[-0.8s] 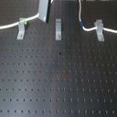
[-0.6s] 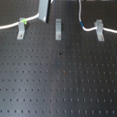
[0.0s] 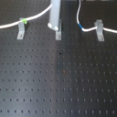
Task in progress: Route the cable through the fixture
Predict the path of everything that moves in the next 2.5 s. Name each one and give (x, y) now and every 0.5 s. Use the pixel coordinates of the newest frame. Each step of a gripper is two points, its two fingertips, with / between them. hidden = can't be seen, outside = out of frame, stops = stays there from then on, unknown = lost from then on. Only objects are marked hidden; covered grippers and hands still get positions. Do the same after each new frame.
white cable with tape markers: (60, 17) (59, 18) (59, 19) (58, 21) (58, 23) (58, 23)
robot gripper: outside (69, 3)/(67, 2) (60, 7)/(59, 7) (54, 16)/(52, 15) (55, 22)/(53, 21) (53, 26)/(51, 25)

